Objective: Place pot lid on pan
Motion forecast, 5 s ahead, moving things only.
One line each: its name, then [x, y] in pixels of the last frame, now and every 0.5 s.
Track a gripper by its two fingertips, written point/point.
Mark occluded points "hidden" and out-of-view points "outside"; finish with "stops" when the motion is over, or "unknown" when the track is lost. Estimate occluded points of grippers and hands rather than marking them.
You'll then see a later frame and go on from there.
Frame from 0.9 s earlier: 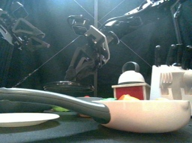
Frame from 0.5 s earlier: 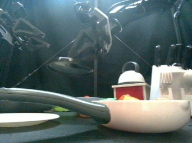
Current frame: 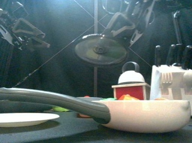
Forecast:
dark transparent pot lid: [100, 50] [128, 49] [131, 63] [134, 78] [137, 86] [140, 89] [143, 91] [139, 86] [131, 48] [124, 40] [127, 42]
left gripper: [45, 36]/[49, 46] [44, 38]/[49, 48] [44, 39]/[49, 49] [44, 39]/[48, 49] [44, 40]/[48, 50] [44, 40]/[48, 50] [44, 40]/[48, 50] [44, 41]/[48, 50] [44, 41]/[48, 51] [43, 41]/[48, 51] [43, 43]/[47, 52]
right gripper: [106, 36]/[101, 37] [135, 29]/[128, 32] [135, 47]/[126, 48] [135, 65]/[124, 65] [136, 75]/[124, 74] [138, 79]/[126, 78] [140, 83]/[128, 82] [137, 75]/[124, 74] [136, 30]/[129, 32] [128, 25]/[121, 27] [129, 29]/[123, 30]

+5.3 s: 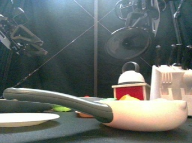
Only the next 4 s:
dark transparent pot lid: [128, 43] [127, 39] [134, 42] [138, 64] [136, 81] [138, 89] [139, 91] [139, 93] [140, 95]
right gripper: [130, 32]/[124, 32] [131, 27]/[126, 27] [139, 25]/[132, 27] [140, 47]/[131, 49] [135, 70]/[125, 70] [136, 79]/[125, 78] [137, 82]/[126, 81] [137, 84]/[126, 84] [137, 87]/[126, 86]

